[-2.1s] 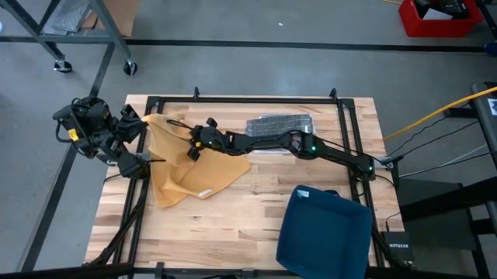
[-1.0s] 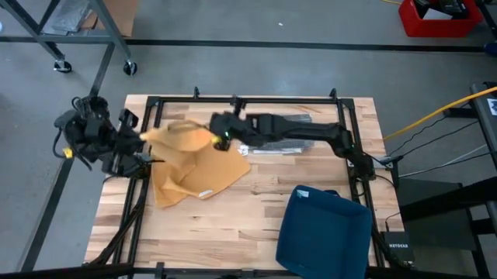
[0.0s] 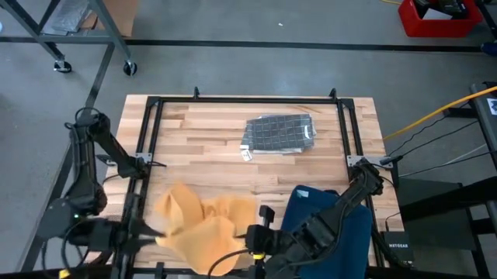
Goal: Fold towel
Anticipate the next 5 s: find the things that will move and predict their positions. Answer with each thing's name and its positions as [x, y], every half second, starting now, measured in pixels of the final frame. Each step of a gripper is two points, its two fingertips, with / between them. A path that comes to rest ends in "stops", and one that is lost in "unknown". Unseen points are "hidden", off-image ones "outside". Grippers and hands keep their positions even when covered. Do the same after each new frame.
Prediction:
orange towel: [207, 227] [207, 211] [200, 183] [196, 172] [197, 183] [196, 191] [198, 201] [203, 213] [203, 219] [202, 215] [202, 215]
robot's left gripper: [164, 239]/[164, 239] [168, 143]/[168, 143] [138, 76]/[138, 76] [148, 99]/[148, 99] [157, 144]/[157, 144] [136, 197]/[136, 197] [128, 223]/[128, 223] [125, 256]/[125, 256] [131, 253]/[131, 253] [142, 215]/[142, 215] [147, 199]/[147, 199]
robot's right gripper: [235, 238]/[235, 238] [244, 168]/[244, 168] [259, 118]/[259, 118] [257, 120]/[257, 120] [257, 170]/[257, 170] [261, 210]/[261, 210] [260, 230]/[260, 230] [275, 250]/[275, 250] [269, 249]/[269, 249] [254, 215]/[254, 215] [250, 201]/[250, 200]

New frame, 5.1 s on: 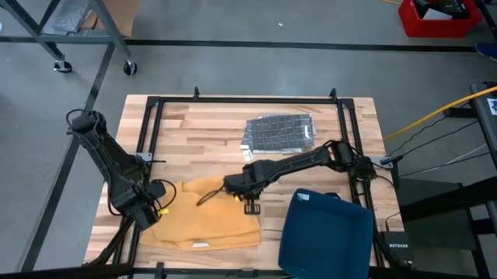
orange towel: [202, 215] [202, 215] [202, 215] [202, 215] [204, 217] [207, 213] [202, 206] stops
robot's left gripper: [148, 198]/[148, 199] [147, 192]/[149, 198] [157, 211]/[158, 214] [172, 230]/[172, 230] [174, 213]/[174, 213] [186, 175]/[186, 175] [181, 157]/[181, 157] [176, 181]/[176, 181] [181, 196]/[181, 196] [182, 183]/[183, 183] [191, 172]/[191, 172]
robot's right gripper: [250, 197]/[250, 196] [252, 191]/[253, 182] [248, 190]/[247, 180] [235, 184]/[235, 183] [248, 206]/[248, 206] [244, 232]/[244, 232] [231, 230]/[231, 230] [226, 214]/[226, 214] [236, 210]/[236, 209] [241, 212]/[241, 212] [236, 224]/[236, 223]

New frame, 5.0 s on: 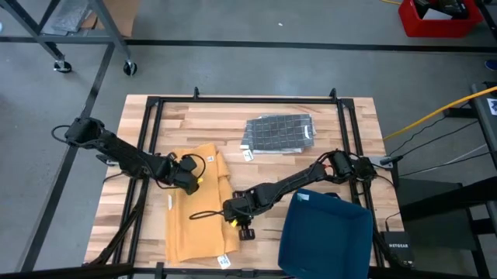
robot's left gripper: [191, 172]/[191, 172] [204, 160]/[204, 160] [188, 176]/[188, 176] [166, 192]/[162, 199] [166, 211]/[160, 218] [167, 218]/[160, 224] [169, 226]/[163, 231] [167, 237]/[161, 242] [173, 239]/[167, 243] [164, 246]/[158, 250] [165, 245]/[158, 249]
robot's right gripper: [236, 224]/[236, 223] [234, 226]/[234, 225] [242, 227]/[241, 220] [243, 230]/[239, 217] [241, 242]/[234, 230] [238, 243]/[231, 231] [236, 241]/[230, 229] [236, 241]/[230, 229] [236, 243]/[229, 231] stops

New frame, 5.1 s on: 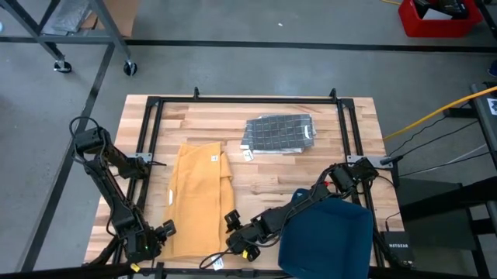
orange towel: [199, 201] [199, 201] [199, 202] [199, 202] [203, 214] [205, 228] [207, 221] [210, 204] [219, 188] [224, 176] [225, 173]
robot's left gripper: [164, 246]/[157, 250] [168, 243]/[162, 246] [173, 241]/[167, 246] [172, 243]/[172, 244] [166, 252]/[166, 252] [167, 266]/[167, 266] [170, 240]/[170, 240] [180, 212]/[180, 212] [188, 187]/[188, 187] [192, 169]/[192, 169] [197, 159]/[197, 159]
robot's right gripper: [234, 245]/[228, 233] [234, 245]/[228, 233] [234, 245]/[228, 234] [232, 244]/[231, 240] [227, 257]/[227, 257] [217, 276]/[217, 276] [216, 255]/[216, 255] [228, 218]/[228, 218] [243, 197]/[244, 197] [248, 178]/[248, 178] [255, 167]/[255, 166]

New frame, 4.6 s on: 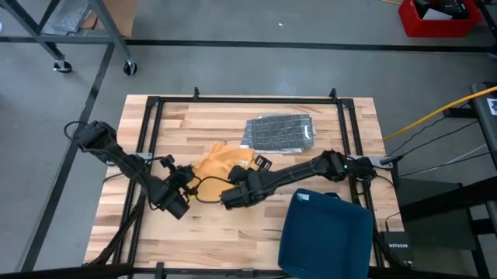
robot's left gripper: [192, 166]/[192, 166] [199, 157]/[199, 157] [198, 150]/[199, 151] [194, 145]/[198, 149] [199, 138]/[203, 143] [200, 163]/[200, 169] [199, 165]/[200, 170] [198, 170]/[200, 175] [198, 167]/[201, 170] [199, 174]/[203, 176] [212, 193]/[215, 194]
robot's right gripper: [249, 174]/[249, 174] [255, 167]/[256, 167] [263, 172]/[264, 170] [267, 178]/[271, 171] [279, 181]/[282, 175] [279, 181]/[280, 175] [275, 167]/[277, 162] [261, 159]/[261, 153] [260, 131]/[262, 127] [255, 136]/[258, 132] [251, 143]/[252, 139]

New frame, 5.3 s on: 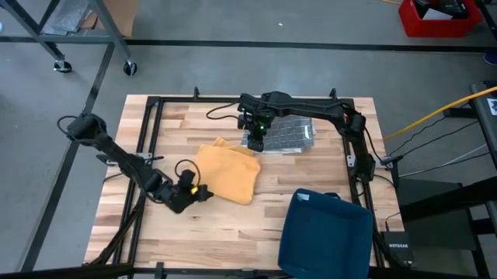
orange towel: [225, 170] [225, 170] [224, 170] [223, 170] [222, 170] [222, 176] [223, 181] [222, 187] [222, 192] stops
robot's left gripper: [210, 195]/[214, 195] [208, 202]/[212, 201] [215, 198]/[219, 196] [213, 192]/[217, 190] [206, 185]/[210, 183] [189, 184]/[194, 184] [182, 191]/[187, 192] [197, 203]/[201, 205] [203, 208]/[207, 210] [206, 200]/[210, 202] [188, 184]/[192, 186]
robot's right gripper: [249, 146]/[250, 142] [238, 143]/[238, 139] [239, 148]/[240, 144] [236, 148]/[238, 145] [242, 170]/[243, 167] [240, 190]/[242, 186] [237, 204]/[238, 200] [235, 215]/[236, 213] [238, 216]/[239, 213] [235, 207]/[237, 204] [241, 187]/[242, 182]

